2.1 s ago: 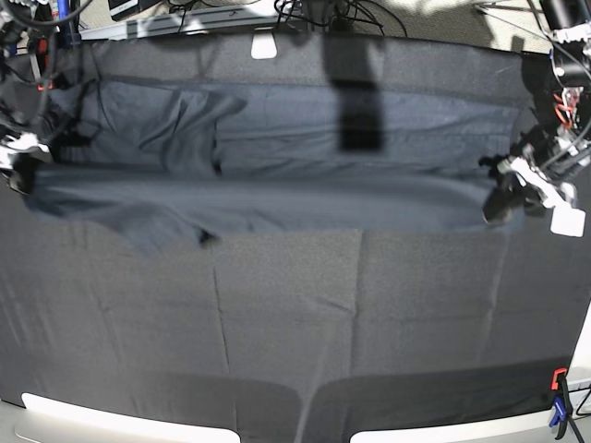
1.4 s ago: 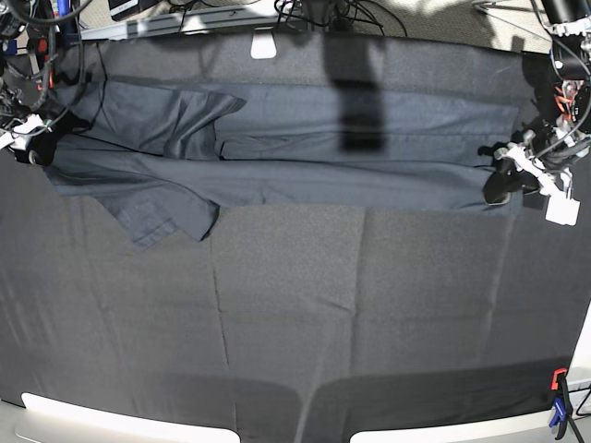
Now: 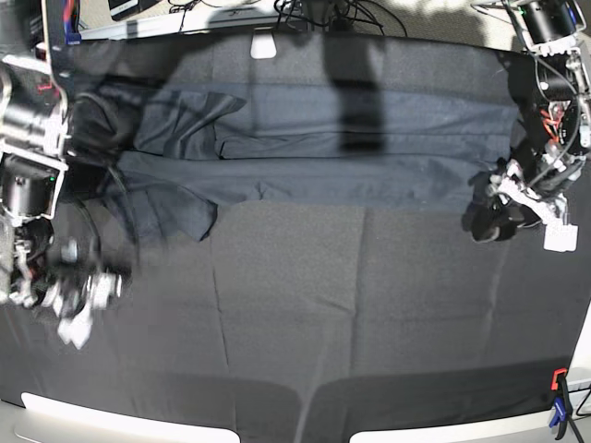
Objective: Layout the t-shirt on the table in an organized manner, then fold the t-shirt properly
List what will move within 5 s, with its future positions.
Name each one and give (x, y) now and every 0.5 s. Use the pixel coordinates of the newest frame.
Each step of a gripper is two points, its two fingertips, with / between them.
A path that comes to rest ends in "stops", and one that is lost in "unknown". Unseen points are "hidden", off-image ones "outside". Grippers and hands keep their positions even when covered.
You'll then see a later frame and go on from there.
dark blue t-shirt: (270, 150) (270, 150) (270, 150) (259, 162) (245, 177) (240, 181) (249, 172) (264, 161) (264, 155) stops
robot's left gripper: (491, 238)/(474, 235) (491, 238)/(474, 235) (492, 240)/(475, 238) (493, 236)/(475, 234) (493, 236)/(476, 234) (493, 236)/(475, 234) (493, 236)/(475, 234) (493, 236)/(476, 234) (493, 235)/(475, 232) (493, 235)/(475, 232) (527, 229)/(511, 227)
robot's right gripper: (124, 274)/(111, 273) (132, 249)/(118, 249) (146, 242)/(133, 242) (134, 251)/(133, 251) (102, 330)/(101, 330) (129, 339)/(129, 339) (135, 262)/(134, 262) (165, 182)/(164, 183) (185, 141)/(184, 142) (198, 113)/(179, 124) (208, 141)/(188, 155)

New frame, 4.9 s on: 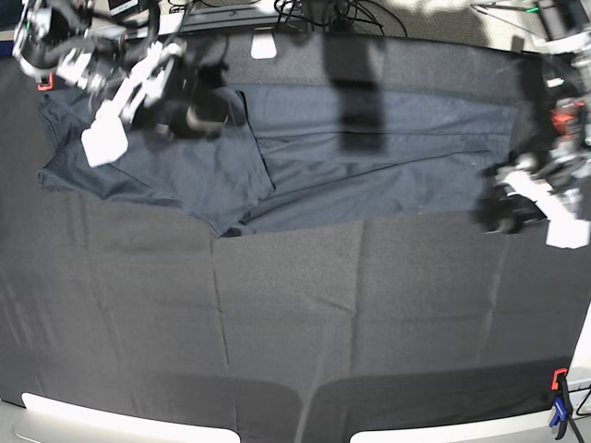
dark blue t-shirt: (268, 152) (268, 152) (268, 152) (267, 152) (267, 152) (267, 152) (308, 150) (317, 150) stops
robot's left gripper: (507, 233)/(490, 230) (526, 178)/(511, 178) (510, 164)/(496, 163) (499, 165)/(482, 163) (468, 159)/(452, 157) (487, 174)/(486, 173) (542, 172)/(532, 173) (545, 163)/(532, 166) (514, 166)/(501, 168) (521, 167)/(518, 168) (517, 185)/(513, 185)
robot's right gripper: (215, 128)/(195, 143) (203, 161)/(182, 176) (203, 161)/(182, 176) (203, 161)/(182, 176) (203, 161)/(182, 176) (203, 162)/(182, 176) (198, 194)/(176, 209) (198, 194)/(176, 209) (198, 194)/(176, 209) (198, 194)/(176, 209) (192, 192)/(169, 206)

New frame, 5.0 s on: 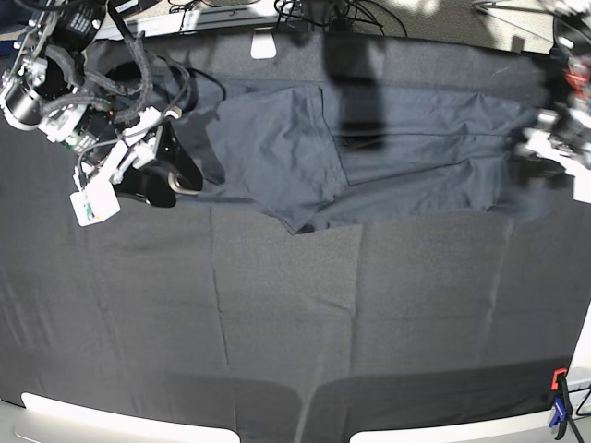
dark blue t-shirt: (316, 150) (279, 150) (262, 150) stops
robot's left gripper: (517, 185)/(513, 185) (372, 182)/(368, 181) (311, 190)/(306, 188) (301, 183)/(279, 174) (329, 199)/(307, 191) (276, 125)/(257, 111) (230, 161)/(212, 143) (310, 168)/(289, 157) (257, 155)/(237, 138) (307, 216)/(284, 201) (297, 166)/(276, 154)
robot's right gripper: (192, 192)/(169, 206) (103, 221)/(78, 231) (32, 202)/(7, 209) (38, 204)/(14, 211) (38, 203)/(14, 211) (42, 206)/(18, 214) (42, 203)/(18, 211) stops

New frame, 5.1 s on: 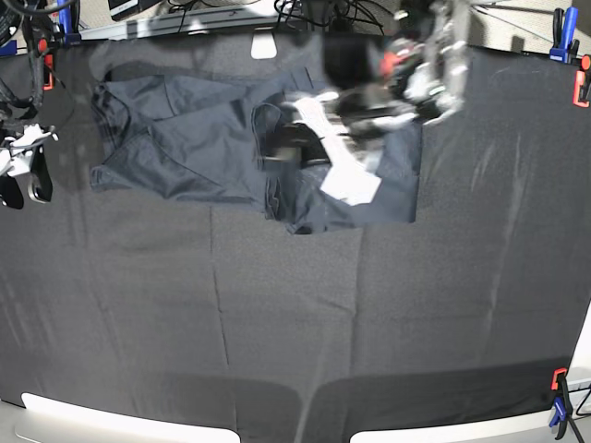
robot's left gripper: (279, 162)/(259, 149) (244, 165)/(225, 152) (279, 231)/(257, 213) (423, 243)/(402, 234) (448, 222)/(427, 213) (448, 222)/(426, 213) (449, 226)/(427, 217) (454, 226)/(432, 217) stops
robot's right gripper: (45, 202)/(21, 209) (45, 202)/(21, 209) (60, 177)/(42, 180) (127, 143)/(106, 146) (110, 147)/(89, 148) (128, 157)/(113, 153) (120, 135)/(106, 132) (149, 132)/(134, 131) (118, 119)/(102, 121) (125, 117)/(109, 120) (141, 117)/(124, 122)

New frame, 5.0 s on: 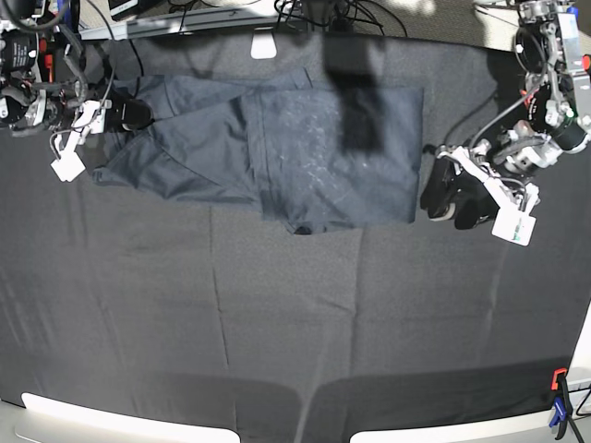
dark blue t-shirt: (265, 149) (266, 148) (265, 146) (247, 149) (291, 152) (314, 154) (345, 155) (349, 150) stops
robot's left gripper: (454, 226)/(432, 217) (453, 223)/(431, 214) (453, 222)/(431, 213) (452, 209)/(430, 199) (452, 208)/(430, 198) (456, 208)/(434, 198) (477, 209)/(455, 198) (491, 215)/(469, 205) (445, 178)/(445, 178) (391, 80)/(391, 80) (367, 94)/(367, 94)
robot's right gripper: (141, 117)/(124, 122) (168, 137)/(153, 140) (133, 140)/(132, 140) (154, 164)/(152, 165) (274, 157)/(272, 159) (360, 170)/(358, 173) (448, 147)/(424, 178) (409, 150)/(383, 176) (306, 254)/(305, 255) (286, 263)/(286, 264) (288, 224)/(288, 225)

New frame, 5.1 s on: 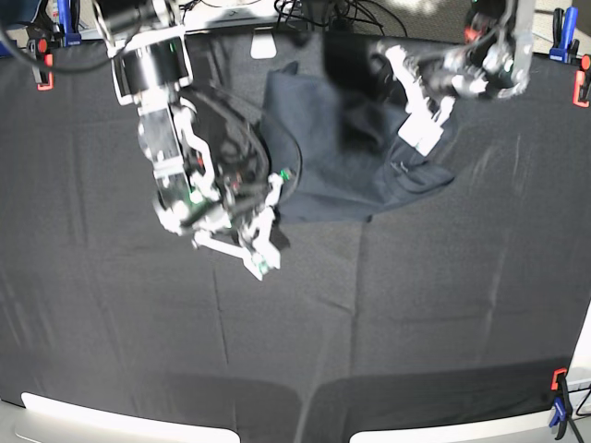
dark blue t-shirt: (347, 150) (362, 175) (365, 173) (368, 170) (369, 168) (369, 168) (369, 168) (369, 173) (362, 186) (363, 186) (367, 182)
robot's left gripper: (366, 104)/(366, 103) (407, 176)/(407, 176) (411, 199)/(411, 199) (450, 197)/(443, 193) (451, 197)/(442, 192) (451, 197)/(442, 192) (455, 194)/(446, 189) (455, 191)/(446, 186) (457, 203)/(447, 199) (445, 169)/(436, 162) (441, 121)/(432, 117)
robot's right gripper: (284, 220)/(284, 220) (289, 165)/(289, 165) (329, 115)/(329, 116) (278, 222)/(259, 235) (284, 275)/(268, 277) (309, 246)/(296, 246) (333, 245)/(318, 247) (321, 263)/(321, 263) (291, 258)/(290, 258) (313, 260)/(312, 260) (309, 260)/(309, 260)

